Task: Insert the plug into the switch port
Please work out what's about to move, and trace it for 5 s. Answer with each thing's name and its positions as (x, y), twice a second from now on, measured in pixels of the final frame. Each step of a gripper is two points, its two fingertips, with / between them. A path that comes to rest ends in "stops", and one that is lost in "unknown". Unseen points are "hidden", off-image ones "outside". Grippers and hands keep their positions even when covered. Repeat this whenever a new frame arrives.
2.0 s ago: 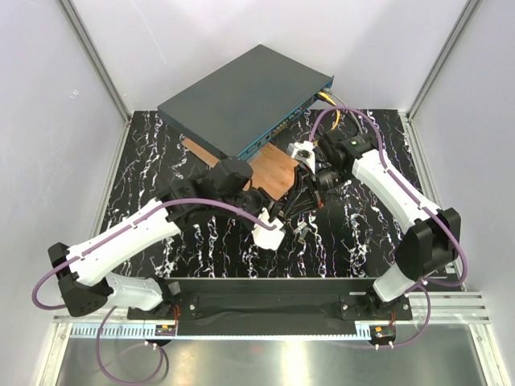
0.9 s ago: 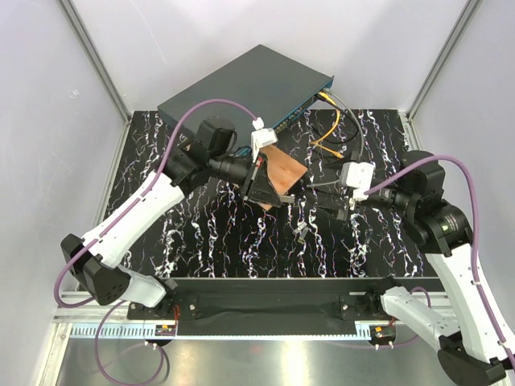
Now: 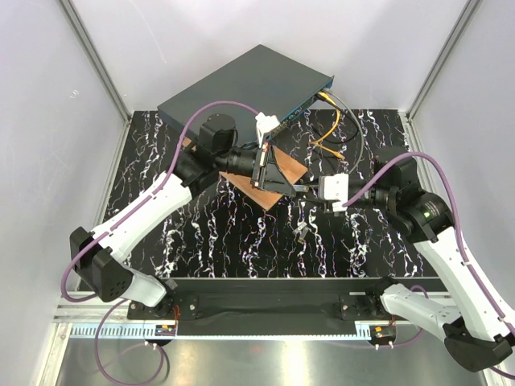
small silver plug module: (302, 188) (303, 187) (307, 151) (307, 131) (305, 122) (302, 122) stops
robot's left gripper: (296, 192)/(296, 192) (293, 186)/(296, 188) (238, 109)/(249, 117) (234, 128)/(237, 129) stops
robot's right gripper: (302, 197)/(302, 185) (301, 187)/(301, 184) (316, 151)/(317, 149) (313, 138)/(314, 136) (308, 128)/(310, 126) (305, 129)/(307, 128) (301, 131)/(303, 130) stops

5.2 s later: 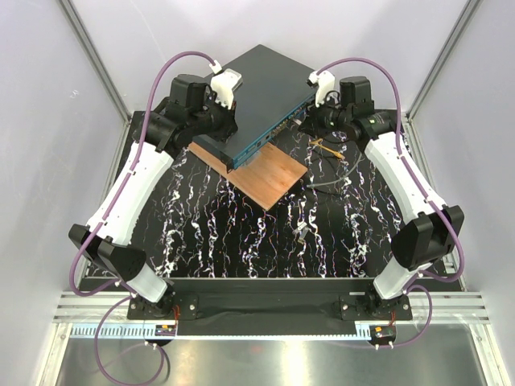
robot's right gripper: (300, 128)/(302, 127) (300, 129)/(301, 127) (298, 128)/(299, 126) (293, 124)/(294, 123) (288, 128)/(296, 120) (293, 138)/(304, 125) (306, 133)/(308, 130) (299, 126)/(300, 125) (296, 123)/(297, 122) stops

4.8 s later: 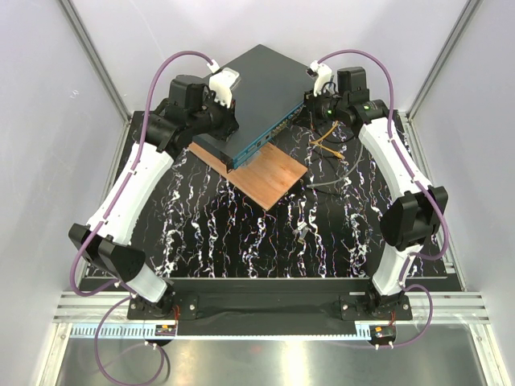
robot's left gripper: (236, 125)/(238, 126) (237, 125)/(238, 126) (232, 124)/(236, 127) (216, 116)/(228, 128) (250, 151)/(256, 164) (285, 177)/(288, 190) (300, 138)/(304, 147) (247, 91)/(254, 96) (241, 103)/(249, 107) stops
robot's right gripper: (293, 122)/(294, 122) (292, 122)/(293, 121) (294, 125)/(297, 124) (325, 150)/(336, 143) (335, 166)/(345, 158) (334, 188)/(346, 183) (330, 162)/(335, 161) (296, 124)/(300, 123) (290, 132)/(294, 131) (291, 129)/(294, 128) (289, 128)/(291, 128)

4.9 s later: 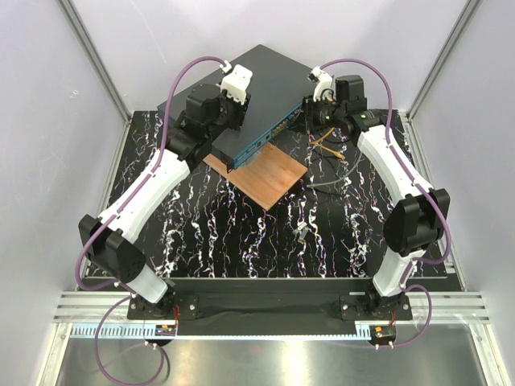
small silver plug module: (300, 228) (300, 228) (300, 228) (300, 228) (300, 228) hidden hidden hidden hidden (320, 160) (327, 151)
robot's left gripper: (238, 102)/(246, 106) (238, 106)/(246, 110) (245, 109)/(253, 115) (294, 146)/(299, 158) (302, 201)/(303, 210) (294, 225)/(295, 232) (299, 228)/(300, 235) (300, 225)/(301, 231) (302, 208)/(302, 208) (321, 150)/(321, 150) (326, 153)/(326, 153)
robot's right gripper: (289, 128)/(291, 128) (288, 129)/(289, 128) (295, 135)/(297, 134) (329, 158)/(341, 155) (343, 177)/(358, 177) (344, 184)/(358, 185) (343, 191)/(358, 192) (344, 195)/(358, 195) (344, 190)/(357, 191) (343, 149)/(352, 149) (330, 142)/(336, 144)

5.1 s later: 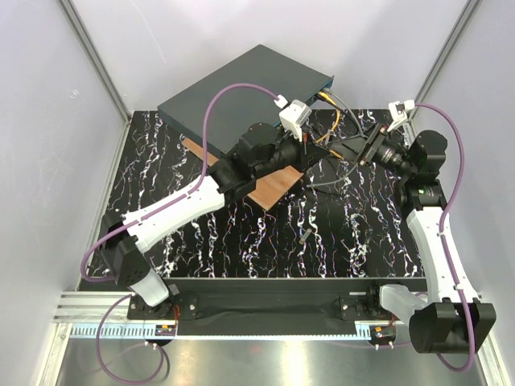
small silver plug module: (329, 149) (332, 151) (332, 157) (316, 149) (321, 169) (320, 169) (319, 169) (315, 163) (310, 155) (310, 148) (308, 142)
robot's left gripper: (328, 151)/(328, 151) (329, 153)/(329, 153) (325, 158)/(334, 165) (299, 138)/(305, 141) (314, 168)/(321, 170) (316, 173)/(320, 174) (318, 172)/(318, 172) (304, 158)/(304, 158) (303, 149)/(303, 149) (305, 142)/(305, 142) (302, 135)/(302, 135)
robot's right gripper: (329, 144)/(334, 145) (326, 145)/(330, 146) (326, 152)/(326, 152) (323, 173)/(323, 173) (316, 184)/(316, 184) (316, 183)/(316, 183) (314, 182)/(317, 175) (313, 178)/(320, 161) (313, 172)/(319, 155) (309, 158)/(313, 147) (310, 156)/(314, 145)

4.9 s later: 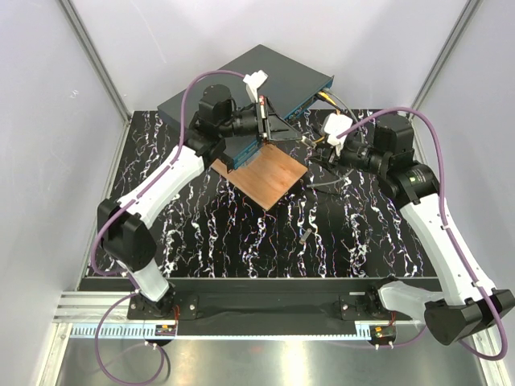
small silver plug module: (308, 142) (309, 142) (310, 142) (308, 142) (314, 140) (312, 132) (309, 123) (307, 122) (304, 124) stops
robot's left gripper: (302, 135)/(302, 135) (303, 136)/(303, 136) (302, 134)/(302, 134) (282, 104)/(291, 104) (245, 95)/(254, 101) (250, 111)/(253, 113) stops
robot's right gripper: (310, 156)/(314, 145) (311, 148)/(313, 144) (312, 146)/(314, 143) (313, 147)/(314, 144) (318, 148)/(320, 147) (315, 140)/(317, 139) (312, 132)/(314, 130) (309, 131)/(311, 130) (307, 132)/(309, 131) (305, 131)/(307, 130) (305, 129)/(307, 127)

